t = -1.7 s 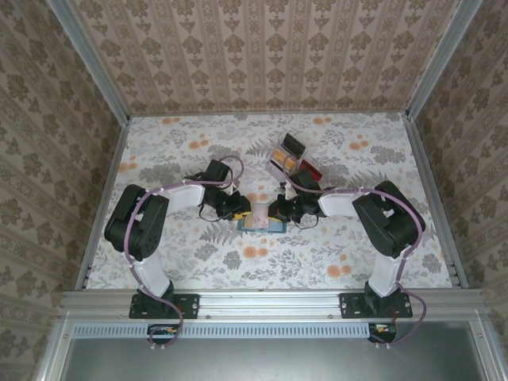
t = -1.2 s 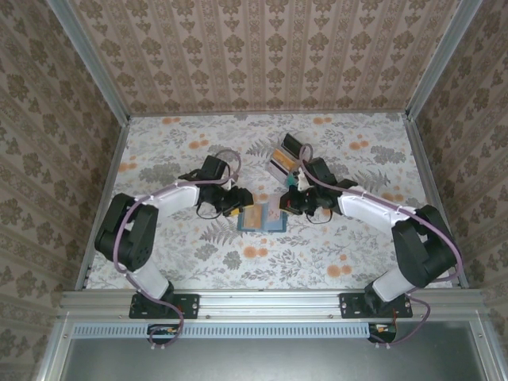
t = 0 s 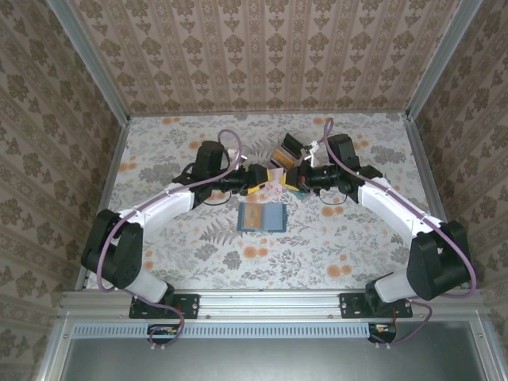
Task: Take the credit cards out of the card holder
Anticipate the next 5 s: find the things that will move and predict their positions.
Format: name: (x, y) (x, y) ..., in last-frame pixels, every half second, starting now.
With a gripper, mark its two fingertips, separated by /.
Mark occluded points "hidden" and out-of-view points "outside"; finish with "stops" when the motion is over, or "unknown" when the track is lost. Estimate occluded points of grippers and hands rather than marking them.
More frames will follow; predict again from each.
pink patterned card: (275, 182) (274, 176) (271, 164) (270, 160) (274, 160) (278, 160) (278, 166) stops
robot's left gripper: (264, 185)/(272, 179) (270, 172)/(271, 172) (266, 158)/(266, 158) (265, 156)/(265, 156) (229, 183)/(242, 167) (209, 203)/(228, 187) (210, 206)/(228, 190) (210, 208)/(229, 191) (209, 208)/(228, 192) (207, 210)/(226, 194) (206, 212)/(226, 196)
robot's right gripper: (281, 182)/(281, 182) (280, 177)/(282, 180) (278, 169)/(280, 177) (277, 165)/(277, 166) (285, 161)/(285, 162) (281, 160)/(282, 159) (282, 166)/(282, 165) (282, 166)/(283, 166) (280, 168)/(287, 163) (266, 191)/(283, 187) (255, 221)/(272, 219)

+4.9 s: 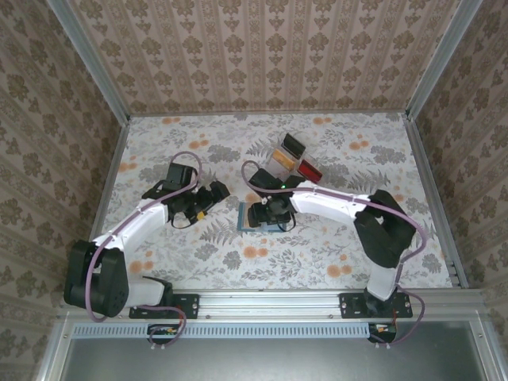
orange card: (252, 216) (253, 216) (253, 216) (254, 216) (254, 216) (254, 216) (254, 216) (256, 216) (264, 217) (270, 217) (270, 217)
robot's left gripper: (206, 212)/(226, 196) (207, 212)/(227, 196) (213, 215)/(233, 200) (233, 220)/(244, 213) (242, 219)/(252, 214) (244, 221)/(253, 217) (246, 220)/(254, 216) (251, 216)/(258, 212) (264, 215)/(273, 210) (256, 214)/(266, 209) (258, 218)/(265, 214)
robot's right gripper: (255, 222)/(273, 219) (256, 220)/(273, 218) (262, 222)/(273, 220) (264, 221)/(273, 220) (263, 221)/(273, 220) (263, 221)/(273, 220) (262, 221)/(272, 220) (265, 216)/(277, 215) (283, 202)/(298, 204) (282, 209)/(288, 210) (278, 215)/(280, 216)

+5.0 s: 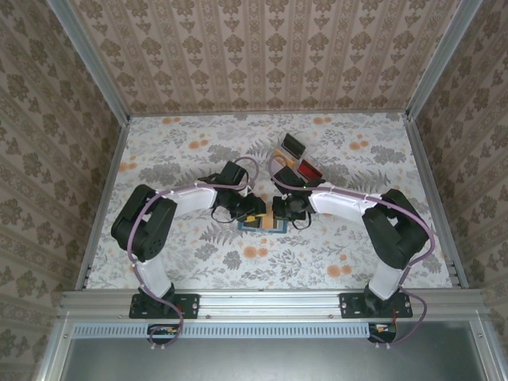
orange card: (270, 217) (270, 217) (270, 217) (270, 217) (270, 217) (270, 217) (251, 205) (245, 185) (251, 164) (256, 157) (263, 154)
robot's left gripper: (258, 218)/(265, 214) (259, 218)/(265, 215) (261, 218)/(268, 215) (262, 218)/(268, 215) (263, 217)/(266, 215) (263, 216)/(264, 216) (246, 206)/(247, 206) (238, 185)/(238, 185) (244, 166)/(244, 166) (244, 163)/(244, 163) (207, 190)/(225, 175)
robot's right gripper: (278, 215)/(281, 216) (278, 218)/(280, 219) (278, 218)/(280, 219) (278, 218)/(280, 219) (278, 219)/(280, 219) (278, 219)/(280, 219) (279, 218)/(281, 218) (263, 188)/(274, 196) (259, 168)/(263, 178) (261, 163)/(261, 163) (276, 157)/(277, 157)

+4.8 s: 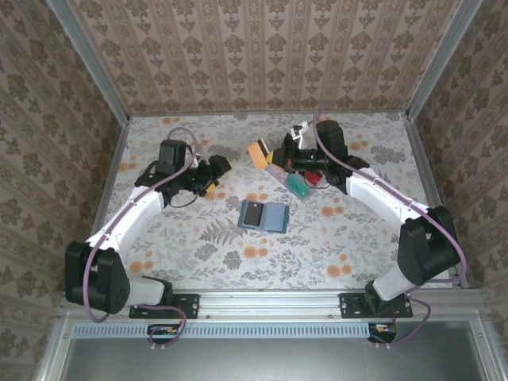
orange card: (260, 154) (268, 155) (276, 155) (280, 156) (281, 158) stops
robot's left gripper: (218, 182)/(231, 169) (203, 195)/(223, 182) (196, 198)/(218, 185) (197, 200)/(218, 187) (197, 200)/(219, 188) (198, 200)/(219, 188) (199, 201)/(220, 188) (199, 202)/(220, 189) (200, 202)/(220, 189) (201, 206)/(221, 193) (199, 214)/(220, 201)
robot's right gripper: (267, 160)/(268, 160) (286, 153)/(287, 153) (283, 152)/(283, 152) (285, 158)/(286, 158) (286, 157)/(287, 157) (289, 162)/(289, 162) (288, 163)/(289, 163) (288, 161)/(288, 161) (287, 163)/(292, 160) (285, 167)/(301, 162) (254, 216)/(269, 214)

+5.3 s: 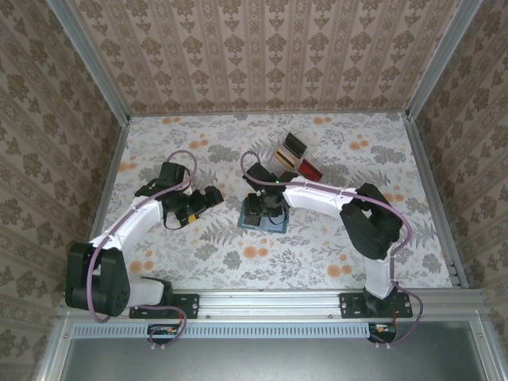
black card: (253, 214) (255, 215) (264, 221) stops
blue card holder: (264, 216) (265, 217) (275, 221) stops
robot's left gripper: (199, 216)/(220, 202) (200, 216)/(221, 202) (207, 217)/(229, 205) (242, 218)/(251, 214) (251, 218)/(255, 217) (253, 220)/(256, 219) (253, 220)/(255, 219) (253, 221)/(255, 220) (252, 221)/(256, 219) (251, 221)/(257, 219) (257, 214)/(260, 213)
robot's right gripper: (250, 212)/(264, 212) (254, 217)/(266, 216) (263, 222)/(274, 220) (271, 213)/(282, 215) (270, 218)/(275, 220) (270, 220)/(274, 221) (270, 220)/(273, 221) (269, 219)/(272, 220) (271, 219)/(272, 219) (276, 215)/(276, 216) (274, 216)/(278, 217)

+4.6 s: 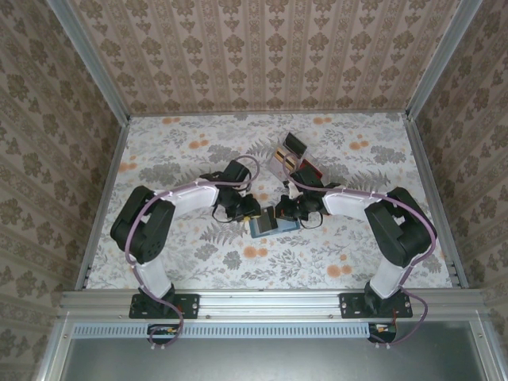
black card: (268, 219) (266, 220) (265, 221) (266, 220) (271, 214) (275, 195) (274, 181) (270, 170) (270, 162) (280, 153) (290, 144)
robot's left gripper: (252, 218)/(258, 216) (257, 216)/(260, 215) (254, 221)/(257, 220) (254, 221)/(256, 220) (252, 220)/(258, 218) (248, 204)/(260, 198) (261, 179)/(268, 173) (267, 166)/(267, 165) (267, 159)/(267, 158) (237, 185)/(249, 169) (215, 202)/(234, 185)
robot's right gripper: (276, 216)/(276, 216) (274, 216)/(279, 218) (271, 218)/(276, 220) (271, 219)/(272, 220) (280, 213)/(280, 213) (286, 196)/(286, 196) (279, 176)/(279, 176) (277, 168)/(278, 174) (274, 168)/(274, 168) (282, 151)/(283, 151) (295, 146)/(296, 146)

